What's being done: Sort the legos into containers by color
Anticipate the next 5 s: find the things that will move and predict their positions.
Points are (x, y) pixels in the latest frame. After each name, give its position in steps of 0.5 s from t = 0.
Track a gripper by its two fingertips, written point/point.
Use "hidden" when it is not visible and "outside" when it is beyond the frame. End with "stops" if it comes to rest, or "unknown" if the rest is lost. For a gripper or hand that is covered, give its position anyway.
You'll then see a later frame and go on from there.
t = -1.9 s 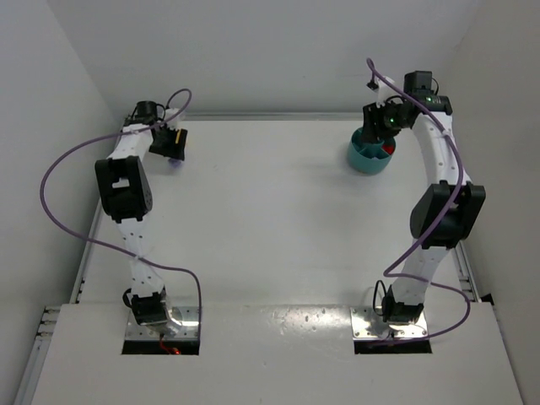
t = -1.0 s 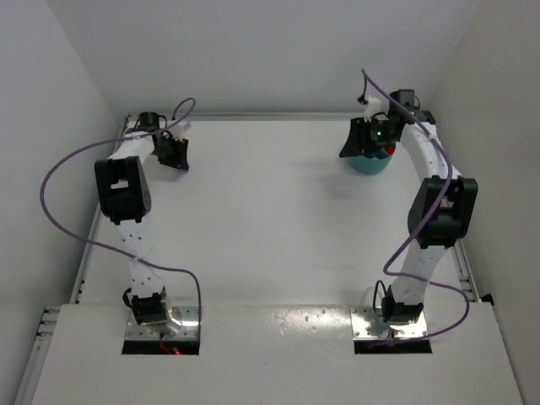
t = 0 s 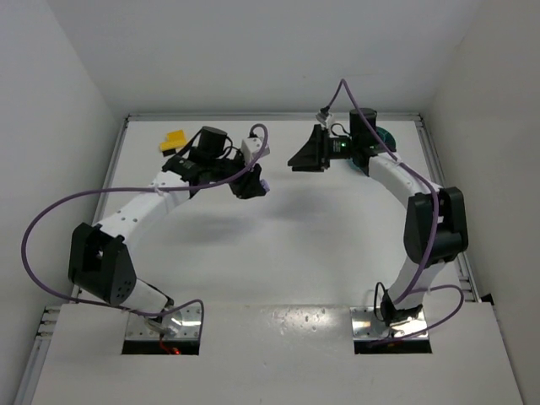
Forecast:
small purple lego brick: (264, 185) (269, 182) (274, 182) (279, 180) (324, 161) (365, 146) (371, 148) (376, 151) (376, 159) stops
robot's left gripper: (261, 185)/(265, 192) (265, 182)/(270, 190) (266, 183)/(271, 191) (249, 166)/(265, 187) (199, 148)/(226, 155) (206, 149)/(231, 161) (207, 149)/(231, 162) (207, 149)/(231, 162) (202, 148)/(227, 160) (160, 124)/(185, 131) (157, 133)/(181, 137)
robot's right gripper: (288, 163)/(292, 168) (269, 179)/(273, 186) (263, 182)/(265, 185) (274, 176)/(275, 178) (347, 149)/(352, 151) (363, 140)/(369, 141) (373, 142)/(379, 142) (374, 144)/(381, 144) (372, 141)/(383, 141) (357, 132)/(368, 131) (350, 139)/(360, 138)

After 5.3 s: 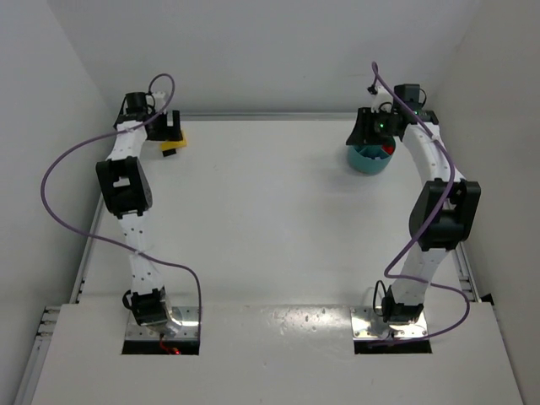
long yellow lego plate: (173, 144) (172, 146) (173, 160) (174, 171) (174, 171) (174, 171) (175, 173) (191, 170) (233, 180) (262, 191) (265, 191)
black square lego plate: (169, 152) (169, 154) (171, 169) (173, 181) (173, 181) (173, 181) (176, 182) (180, 189) (181, 191) hidden hidden
robot's left gripper: (161, 137)/(183, 138) (168, 141)/(189, 142) (173, 160)/(189, 163) (171, 166)/(189, 170) (167, 168)/(183, 172) (166, 169)/(180, 173) (171, 172)/(180, 174) (189, 173)/(196, 176) (237, 179)/(243, 184) (261, 188)/(266, 194) (265, 187)/(270, 194)
robot's right gripper: (347, 143)/(357, 143) (346, 144)/(355, 143) (345, 146)/(355, 146) (344, 146)/(353, 146) (342, 147)/(352, 147) (339, 149)/(349, 148) (327, 159)/(338, 160) (312, 168)/(321, 170) (297, 168)/(304, 171) (278, 174)/(285, 178) (270, 181)/(276, 184)

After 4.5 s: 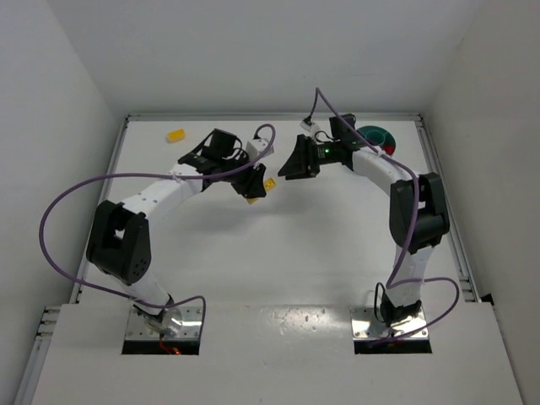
long yellow lego plate: (262, 191) (265, 191) (300, 166) (336, 140) (372, 114) (379, 119) (381, 125) (377, 131) (377, 138) stops
robot's left gripper: (261, 188)/(266, 194) (265, 187)/(270, 194) (263, 182)/(273, 196) (225, 153)/(246, 171) (219, 158)/(241, 172) (220, 159)/(242, 171) (217, 161)/(239, 172) (212, 161)/(235, 170) (186, 153)/(212, 157) (168, 135)/(190, 136) (162, 131)/(184, 131)
robot's right gripper: (278, 174)/(285, 178) (270, 181)/(276, 184) (273, 184)/(275, 185) (337, 125)/(340, 125) (379, 108)/(383, 108) (386, 119)/(389, 119) (384, 121)/(387, 120) (382, 124)/(385, 124) (373, 126)/(390, 123) (358, 136)/(374, 135) (357, 137)/(373, 136)

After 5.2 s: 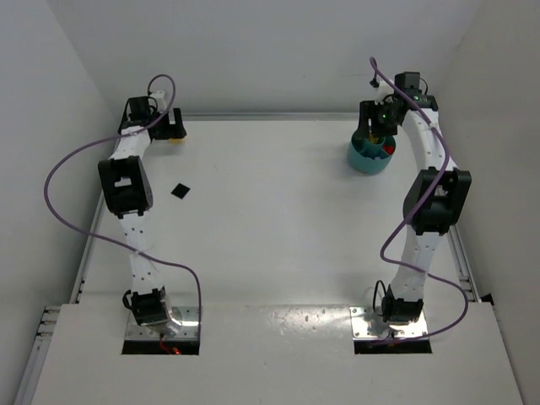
short yellow lego brick: (176, 138) (177, 137) (177, 138) (179, 136) (183, 133) hidden hidden (203, 143) (234, 151) (261, 171) (271, 177)
robot's left gripper: (164, 133)/(185, 133) (165, 131)/(187, 129) (167, 132)/(188, 132) (178, 139)/(194, 143) (178, 146)/(196, 149) (182, 143)/(202, 144) (185, 140)/(194, 140) (197, 158)/(204, 159) (240, 164)/(245, 170) (258, 177)/(263, 184) (265, 180)/(270, 187)
robot's right gripper: (357, 137)/(373, 136) (355, 141)/(371, 139) (351, 142)/(368, 139) (350, 142)/(367, 139) (349, 142)/(365, 139) (349, 143)/(365, 139) (349, 143)/(365, 139) (335, 155)/(349, 154) (310, 149)/(318, 152) (288, 156)/(294, 160) (271, 170)/(277, 174)

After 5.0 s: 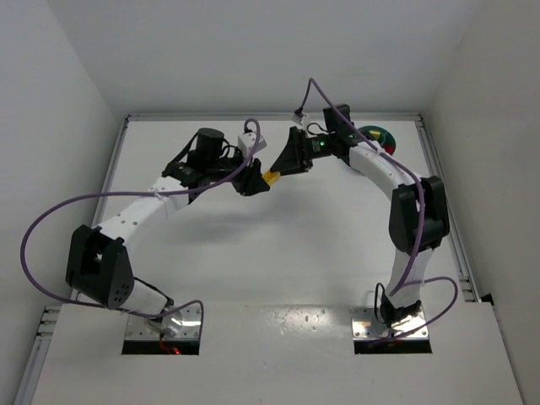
short yellow lego brick: (271, 177) (271, 177) (289, 152) (356, 130) (380, 131) (380, 134) (379, 134) (377, 136) stops
robot's left gripper: (265, 180)/(270, 187) (264, 180)/(269, 187) (235, 165)/(253, 185) (209, 163)/(229, 179) (210, 165)/(230, 178) (211, 165)/(231, 178) (211, 165)/(231, 178) (210, 167)/(231, 179) (182, 168)/(207, 178) (164, 173)/(188, 181) (170, 181)/(191, 188)
robot's right gripper: (271, 170)/(277, 174) (270, 175)/(271, 176) (291, 149)/(294, 148) (361, 124)/(366, 122) (382, 125)/(386, 123) (382, 126)/(386, 125) (379, 128)/(384, 127) (374, 131)/(386, 127) (364, 120)/(379, 115) (345, 127)/(358, 123) (344, 132)/(357, 128)

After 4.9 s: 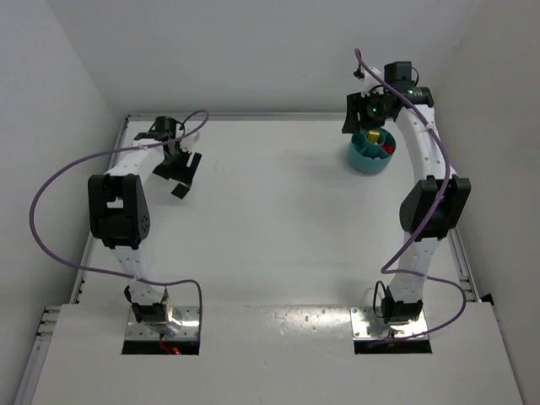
black square lego plate: (181, 191) (181, 191) (181, 191) (180, 190) (178, 190) (179, 191) (201, 196) (234, 186) (258, 190) (335, 250) (365, 273)
robot's left gripper: (170, 178)/(191, 185) (172, 193)/(193, 199) (174, 186)/(194, 193) (169, 188)/(187, 194) (169, 188)/(184, 194) (171, 189)/(182, 195) (192, 190)/(201, 195) (230, 179)/(239, 187) (245, 184)/(253, 192) (251, 185)/(255, 190) (234, 184)/(245, 197)
robot's right gripper: (344, 131)/(357, 127) (343, 135)/(356, 132) (342, 139)/(355, 136) (342, 139)/(355, 136) (339, 140)/(352, 136) (336, 141)/(349, 138) (315, 155)/(324, 155) (284, 155)/(288, 159) (272, 161)/(277, 166) (261, 175)/(267, 180) (319, 191)/(330, 187)

